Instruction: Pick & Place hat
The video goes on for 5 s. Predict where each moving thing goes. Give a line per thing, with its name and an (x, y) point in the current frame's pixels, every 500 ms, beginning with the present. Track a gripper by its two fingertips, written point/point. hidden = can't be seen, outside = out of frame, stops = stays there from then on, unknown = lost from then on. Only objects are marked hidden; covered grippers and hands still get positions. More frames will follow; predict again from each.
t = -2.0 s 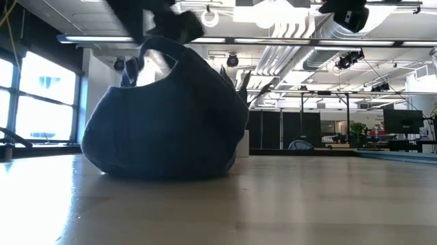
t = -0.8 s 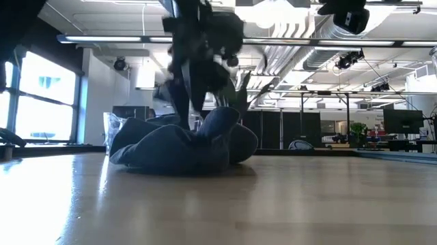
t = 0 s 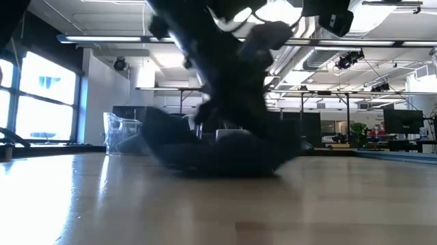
blue denim cap: (221, 146) (239, 142) (240, 142) (244, 143) (247, 145) (246, 145) (250, 144) (265, 139) (281, 138) (292, 138) (291, 138)
robot's left gripper: (264, 135)/(266, 134) (246, 87)/(246, 87) (263, 100)/(263, 100) (215, 110)/(215, 110) (261, 99)/(261, 99) (270, 131)/(270, 131) (250, 166)/(250, 166) (277, 96)/(277, 96) (277, 160)/(277, 160) (205, 105)/(206, 104) (215, 122)/(249, 103)
robot's right gripper: (303, 4)/(302, 13) (318, 21)/(316, 30) (274, 140)/(274, 140) (291, 155)/(291, 155) (302, 119)/(302, 119) (302, 136)/(302, 142) (284, 143)/(284, 143) (305, 116)/(305, 116) (315, 101)/(316, 102) (326, 115)/(327, 115) (324, 112)/(324, 112)

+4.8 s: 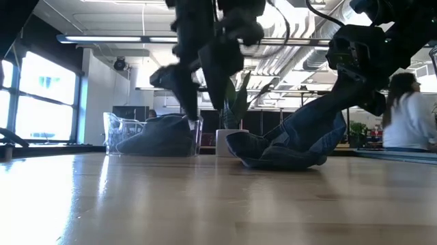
blue denim cap: (292, 138) (290, 138) (285, 137) (265, 130) (239, 113) (221, 145) (221, 145) (213, 139) (184, 108) (169, 71) (166, 89)
robot's left gripper: (192, 121)/(213, 112) (219, 134)/(254, 123) (223, 162)/(235, 162) (213, 140)/(216, 140) (175, 110)/(173, 104) (166, 85)/(173, 81) (118, 86)/(126, 77) (87, 78)/(88, 71) (77, 46)/(77, 36) (94, 30)/(97, 19) (104, 26)/(111, 16)
robot's right gripper: (323, 111)/(323, 112) (324, 111)/(324, 112) (329, 113)/(329, 114) (323, 108)/(323, 109) (307, 115)/(308, 117) (305, 84)/(303, 101) (257, 83)/(246, 94) (226, 171)/(217, 162) (160, 80)/(162, 81) (159, 25)/(159, 26) (161, 58)/(161, 58)

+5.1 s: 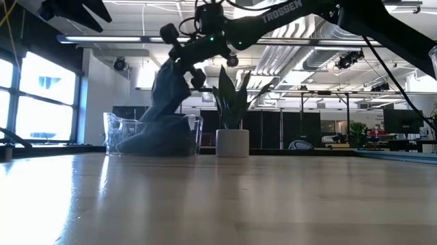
blue denim cap: (167, 95) (152, 105) (159, 107) (160, 117) (161, 118) (164, 123) (164, 125) (163, 123) (164, 122) (162, 125) (160, 127)
robot's left gripper: (104, 29)/(112, 20) (102, 50)/(111, 46) (105, 56)/(113, 54) (117, 68)/(124, 65) (144, 90)/(148, 88) (167, 122)/(168, 122) (164, 104)/(165, 103) (169, 104)/(169, 104) (188, 122)/(188, 122) (179, 106)/(179, 106) (167, 101)/(167, 101)
robot's right gripper: (162, 64)/(162, 64) (156, 74)/(156, 75) (160, 74)/(160, 75) (170, 101)/(173, 103) (188, 78)/(195, 84) (190, 41)/(196, 49) (196, 27)/(201, 35) (208, 21)/(213, 29) stops

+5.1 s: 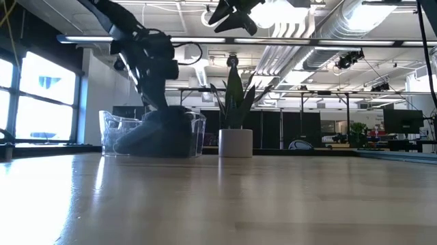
robot's left gripper: (168, 112)/(168, 112) (171, 126)/(171, 126) (160, 101)/(160, 101) (159, 115)/(159, 115) (150, 47)/(150, 47) (143, 19)/(143, 19) (139, 20)/(139, 20) (121, 8)/(121, 8) (110, 21)/(110, 21) (99, 13)/(99, 13) (105, 46)/(105, 46)
robot's right gripper: (210, 24)/(215, 31) (207, 18)/(212, 26) (222, 8)/(227, 16) outside outside (323, 7)/(323, 8) (325, 55)/(325, 55) (322, 75)/(322, 75) (333, 58)/(333, 58) (343, 31)/(343, 31) (343, 31)/(342, 32)

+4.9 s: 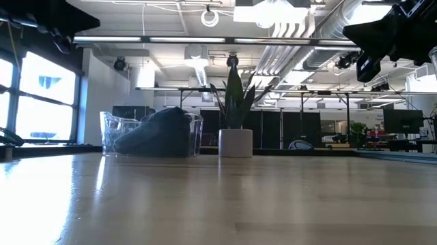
robot's left gripper: (101, 25)/(101, 25) (92, 83)/(92, 83) (117, 52)/(117, 52) (111, 63)/(111, 63) stops
robot's right gripper: (343, 31)/(343, 32) (342, 33)/(342, 34) (342, 35)/(341, 36) (342, 35)/(341, 36) (342, 35)/(341, 36) (342, 35)/(341, 36) (349, 53)/(348, 53) (346, 60)/(345, 60) stops

